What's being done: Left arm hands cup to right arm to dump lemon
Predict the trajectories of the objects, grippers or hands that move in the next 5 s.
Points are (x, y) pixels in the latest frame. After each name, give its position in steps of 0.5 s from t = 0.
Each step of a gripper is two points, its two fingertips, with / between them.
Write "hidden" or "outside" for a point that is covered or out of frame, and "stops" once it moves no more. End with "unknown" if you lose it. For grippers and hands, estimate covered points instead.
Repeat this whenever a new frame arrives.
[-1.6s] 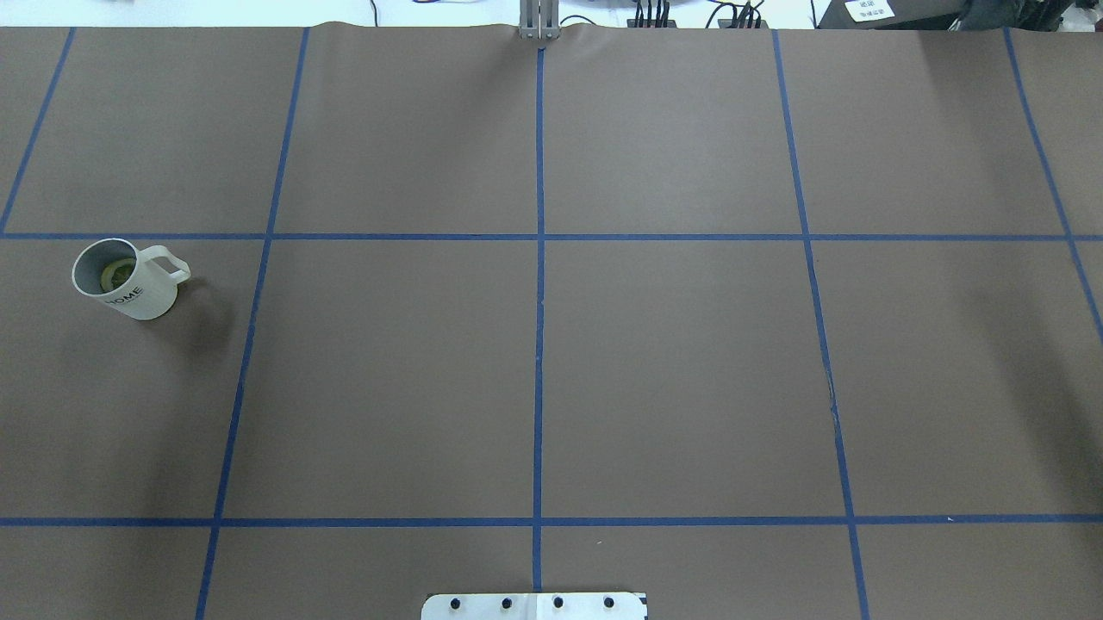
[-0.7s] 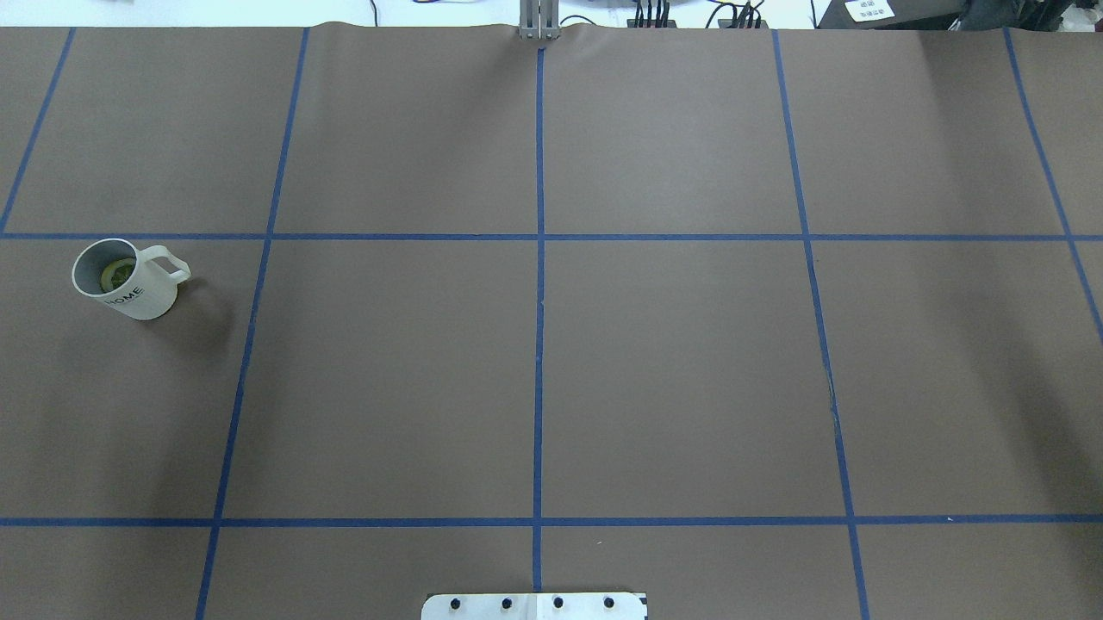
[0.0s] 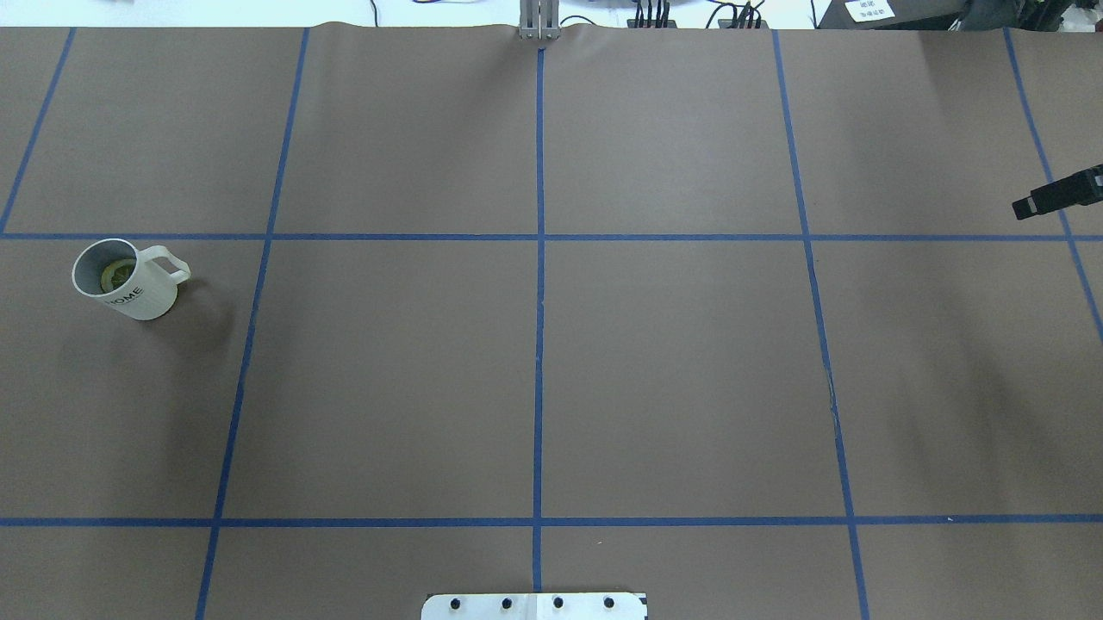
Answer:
white mug: (131, 281) (131, 281) (131, 281) (131, 281) (131, 281) (143, 269) (202, 202) (268, 126) (356, 83) (438, 71) (483, 80)
robot's left gripper: outside outside/(53, 246) (44, 249)/(104, 255) (80, 260)/(106, 262) (88, 265)/(103, 267) (99, 259)/(102, 259) (137, 197)/(139, 197) (217, 129)/(220, 127) (311, 88)/(313, 85) (403, 85)/(404, 82) (447, 93)/(449, 90)
robot's right gripper: (1020, 211)/(1082, 194) (934, 201)/(989, 179) (915, 201)/(970, 180) (915, 201)/(970, 180) (915, 201)/(970, 180) (911, 194)/(965, 170) (862, 163)/(911, 132) (769, 113)/(821, 77) (668, 119)/(726, 78) (591, 145)/(654, 100) (535, 182)/(601, 133)

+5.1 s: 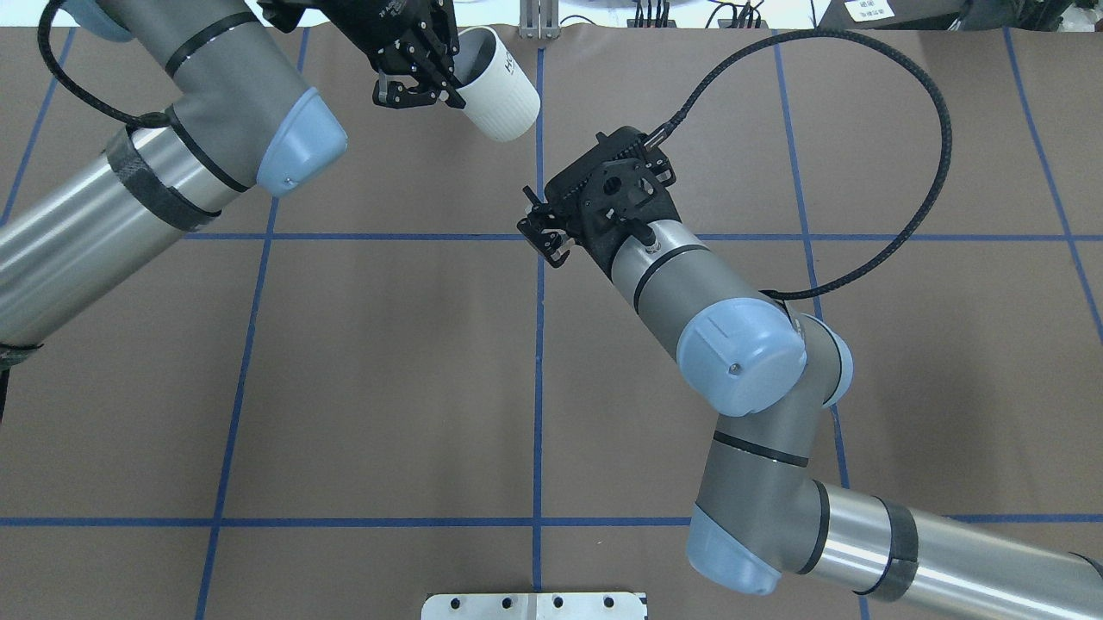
white mug: (495, 84) (525, 117) (544, 134) (559, 147) (567, 153) (565, 155) (563, 157) (563, 159) (567, 162) (599, 161) (636, 160)
robot's left gripper: (458, 102)/(460, 100) (491, 139)/(493, 136) (510, 158)/(512, 155) (520, 168)/(521, 165) (529, 177)/(531, 174) (536, 181)/(537, 177) (537, 183)/(539, 179) (519, 202)/(550, 150) (439, 151)/(493, 76) (322, 135)/(385, 81) (208, 145)/(271, 125)
robot's right gripper: (530, 189)/(596, 140) (530, 198)/(596, 148) (533, 199)/(598, 149) (537, 194)/(602, 143) (541, 193)/(605, 142) (541, 192)/(606, 142) (542, 191)/(602, 142) (543, 190)/(599, 143) (547, 192)/(604, 145) (568, 191)/(628, 154) (604, 187)/(665, 153)

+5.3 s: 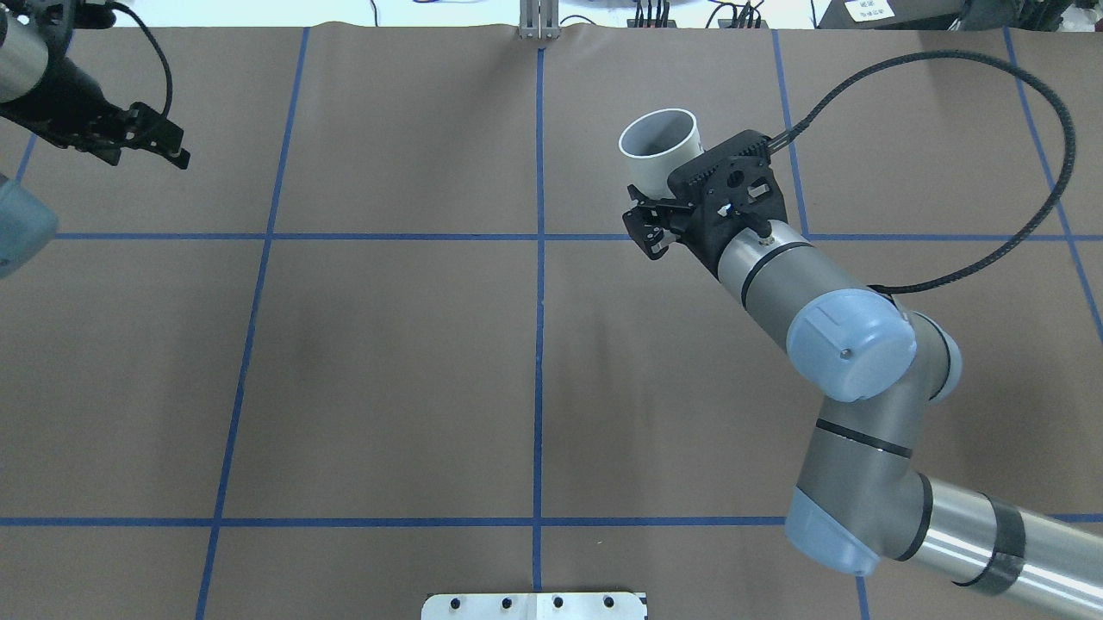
white mug: (664, 158) (746, 160) (875, 173) (986, 184) hidden hidden hidden hidden hidden hidden hidden
robot's left gripper: (130, 157)/(194, 159) (63, 180)/(124, 196) (56, 184)/(118, 200) (55, 186)/(117, 201) (56, 185)/(117, 201) (58, 187)/(120, 203) (61, 186)/(123, 202) stops
robot's right gripper: (633, 188)/(694, 155) (730, 189)/(795, 159) (835, 185)/(903, 162) (950, 205)/(1007, 194) (1069, 229)/outside outside outside outside outside outside outside

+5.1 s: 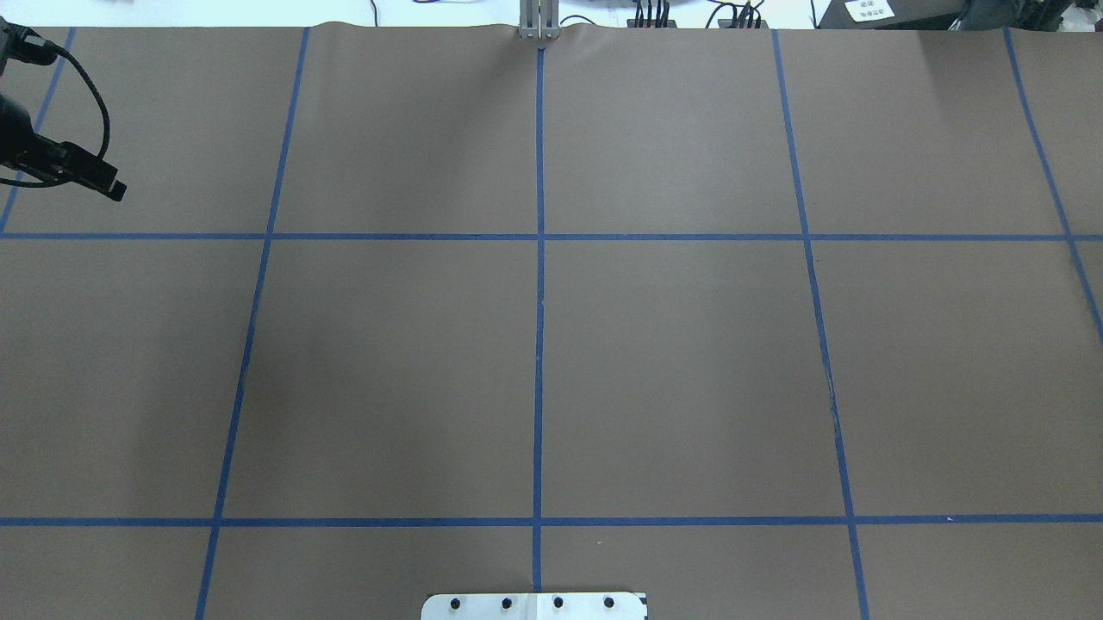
white mug: hidden hidden hidden hidden hidden hidden (1094, 189) (1048, 135) (951, 107) (804, 116) (657, 124)
robot's left gripper: (60, 178)/(122, 194) (60, 178)/(122, 195) (60, 179)/(122, 195) (59, 181)/(121, 197) (60, 184)/(122, 200) (56, 190)/(118, 204) (51, 196)/(113, 210) (51, 196)/(113, 210) (51, 196)/(113, 210) (64, 193)/(128, 203) (149, 160)/(213, 143)
robot's right gripper: outside outside outside outside outside outside outside (1031, 146)/(1071, 127) (909, 129)/(948, 107) (744, 160)/(786, 135) (631, 156)/(680, 129)

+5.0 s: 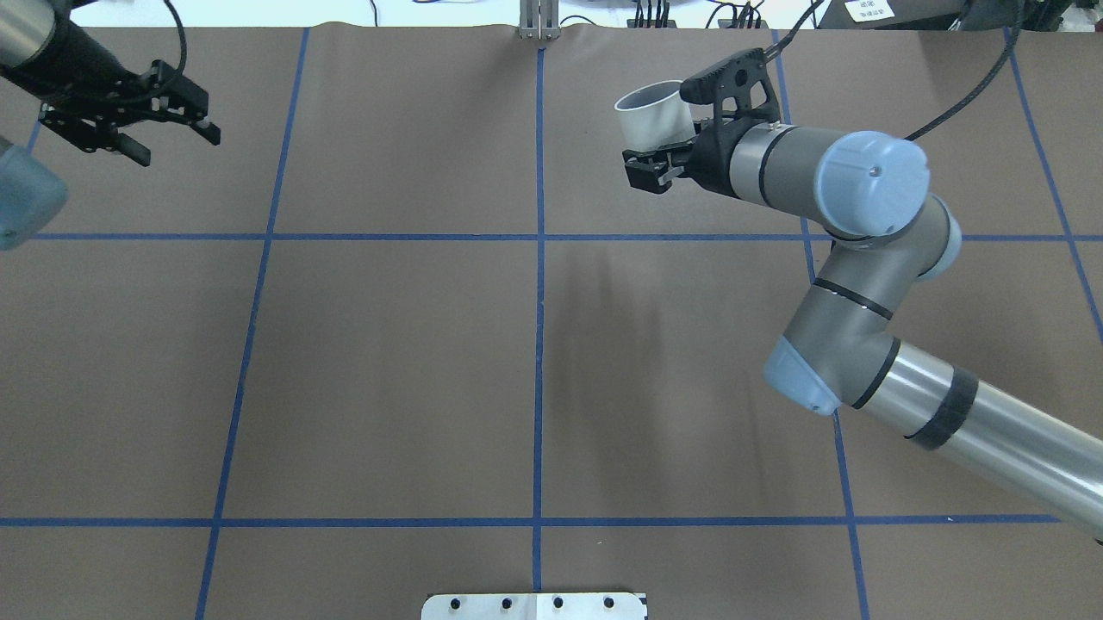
white mug: (657, 124) (599, 121) (541, 119) (523, 126) (513, 133) (508, 139) stops
robot's left gripper: (149, 160)/(213, 143) (280, 110)/(341, 64) (380, 95)/(437, 40) (403, 110)/(458, 57) (441, 120)/(466, 96) (444, 128)/(470, 105) (446, 135)/(471, 113) (452, 145)/(477, 123) (456, 149)/(480, 129) (459, 153)/(481, 134) (468, 148)/(471, 145)
robot's right gripper: (631, 156)/(680, 129) (565, 144)/(617, 117) (522, 147)/(575, 120) (502, 157)/(556, 129) (492, 162)/(546, 134) (484, 175)/(538, 147) stops

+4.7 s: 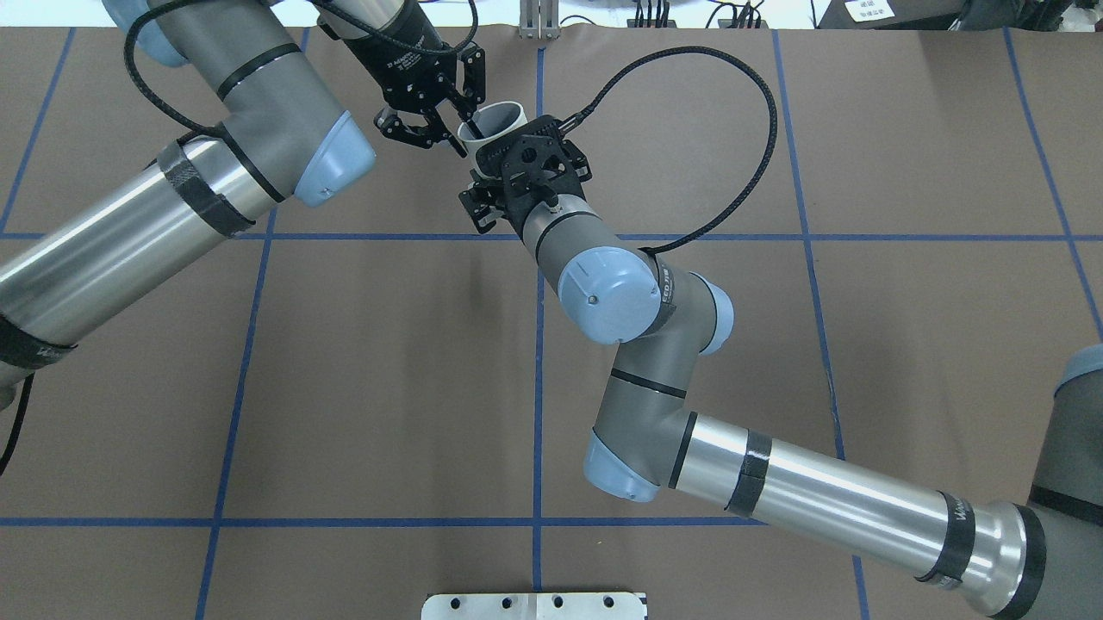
white mug: (500, 145) (506, 142) (508, 141) (508, 143) (511, 144) (506, 141) (494, 145) (474, 157) (425, 176) (312, 202) (199, 228)
robot's left gripper: (461, 152)/(479, 137) (468, 148)/(471, 145) (468, 148)/(471, 146) (469, 148)/(471, 145) (469, 147)/(471, 144) (464, 143)/(467, 141) (458, 140)/(460, 138) (423, 162)/(425, 160) (374, 185)/(377, 183) (286, 193)/(289, 193) (160, 198)/(163, 198)
robot's right gripper: (478, 173)/(532, 146) (483, 182)/(541, 146) (487, 184)/(544, 145) (495, 196)/(554, 156) (498, 230)/(558, 187) (527, 223)/(590, 178) (604, 166)/(668, 126) (700, 130)/(762, 99) (782, 128)/(845, 103) (891, 103)/(955, 81) (973, 74)/(1037, 56)

